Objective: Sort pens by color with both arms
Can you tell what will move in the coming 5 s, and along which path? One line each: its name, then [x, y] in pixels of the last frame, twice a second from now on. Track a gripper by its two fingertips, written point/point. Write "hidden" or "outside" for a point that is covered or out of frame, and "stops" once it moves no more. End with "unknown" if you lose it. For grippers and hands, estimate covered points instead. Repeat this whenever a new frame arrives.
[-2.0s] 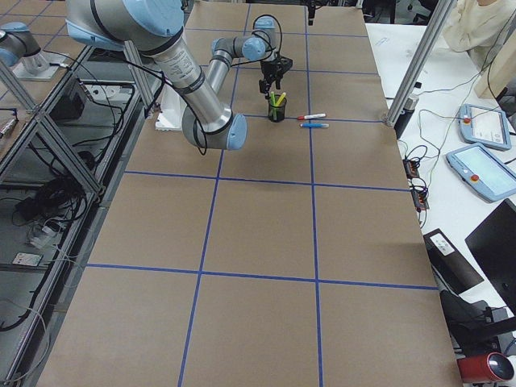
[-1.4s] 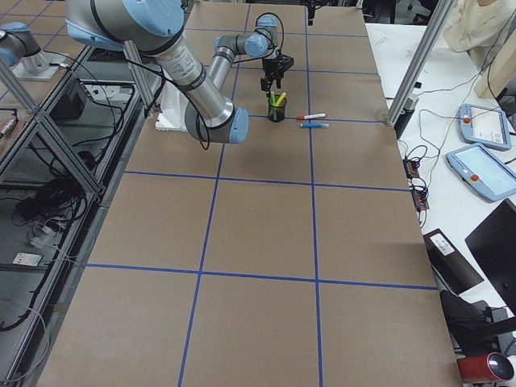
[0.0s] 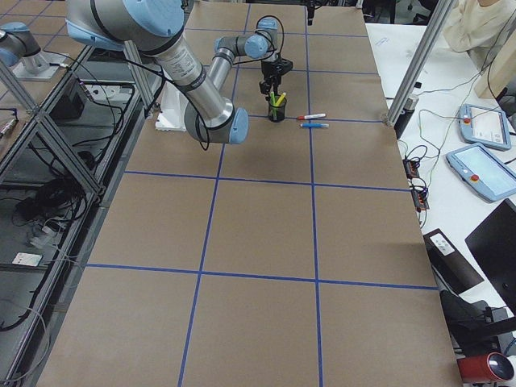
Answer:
green highlighter pen: [274, 106] [274, 106] [274, 106] [274, 106] [274, 105] [274, 104] [277, 90] [284, 78] [305, 75] [319, 76] [325, 83]
robot's right gripper: [275, 95]/[268, 101] [274, 95]/[268, 100] [272, 95]/[266, 100] [271, 96]/[266, 99] [269, 96]/[267, 98] [268, 93]/[266, 95] [266, 83]/[264, 85] [275, 66]/[273, 69] [295, 63]/[294, 66] [312, 71]/[312, 74] [317, 81]/[316, 84]

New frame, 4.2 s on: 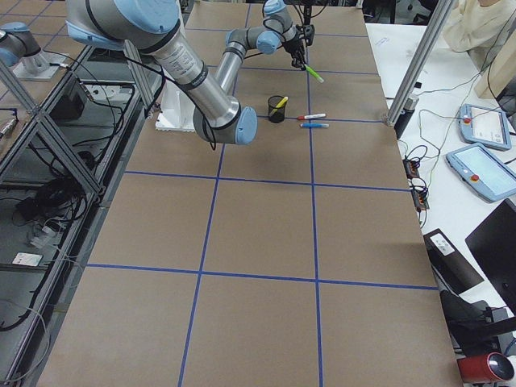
green highlighter pen: [314, 73] [322, 79] [321, 88] [313, 100] [307, 101] stops
robot's left gripper: [305, 25]/[305, 32] [304, 25]/[303, 31] [303, 25]/[303, 32] [303, 25]/[303, 32] [304, 27]/[304, 33] [306, 49]/[308, 55] [304, 71]/[308, 76] [302, 87]/[306, 93] [296, 93]/[300, 99] [293, 93]/[297, 100] [289, 94]/[293, 100]
robot's right gripper: [305, 67]/[304, 70] [316, 75]/[315, 78] [314, 86]/[314, 88] [309, 91]/[309, 93] [304, 74]/[306, 86] [296, 85]/[301, 98] [291, 98]/[297, 112] [289, 102]/[296, 116] stops

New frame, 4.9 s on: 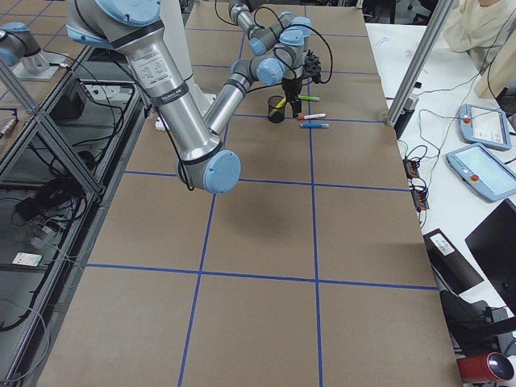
yellow highlighter pen: [278, 106] [278, 106] [278, 106] [278, 106] [277, 103] [272, 94] hidden hidden [325, 63] [322, 68] [319, 74]
robot's left gripper: [289, 94]/[293, 100] [287, 95]/[290, 101] [286, 96]/[289, 101] [286, 97]/[288, 101] [286, 98]/[287, 100] [282, 90]/[283, 92] [285, 72]/[286, 74] [313, 44]/[314, 46] [334, 52]/[334, 54] [336, 59]/[337, 60] [328, 67]/[328, 69]

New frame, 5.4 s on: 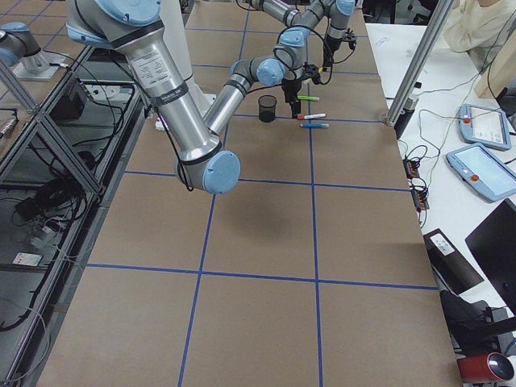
yellow highlighter pen: [316, 78] [313, 83] [310, 89] [308, 93] stops
robot's left gripper: [323, 68]/[323, 70] [315, 75]/[315, 77] [313, 76]/[314, 79] [316, 69]/[316, 77] [319, 39]/[320, 47] [327, 9]/[326, 17] outside outside outside outside outside
robot's right gripper: [288, 103]/[294, 117] [288, 103]/[294, 118] [287, 102]/[294, 117] [288, 101]/[295, 116] [300, 98]/[306, 114] [320, 111]/[327, 127] [338, 138]/[349, 157] [345, 167]/[357, 188] [345, 194]/[357, 217] [344, 203]/[356, 227] [341, 212]/[352, 237]

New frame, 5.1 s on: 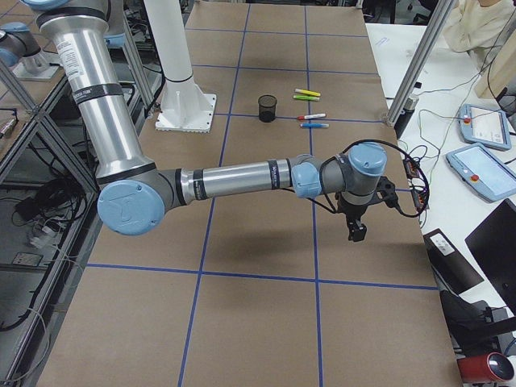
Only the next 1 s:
robot's right gripper: [340, 213]/[351, 238] [334, 221]/[343, 247] [324, 230]/[332, 257]

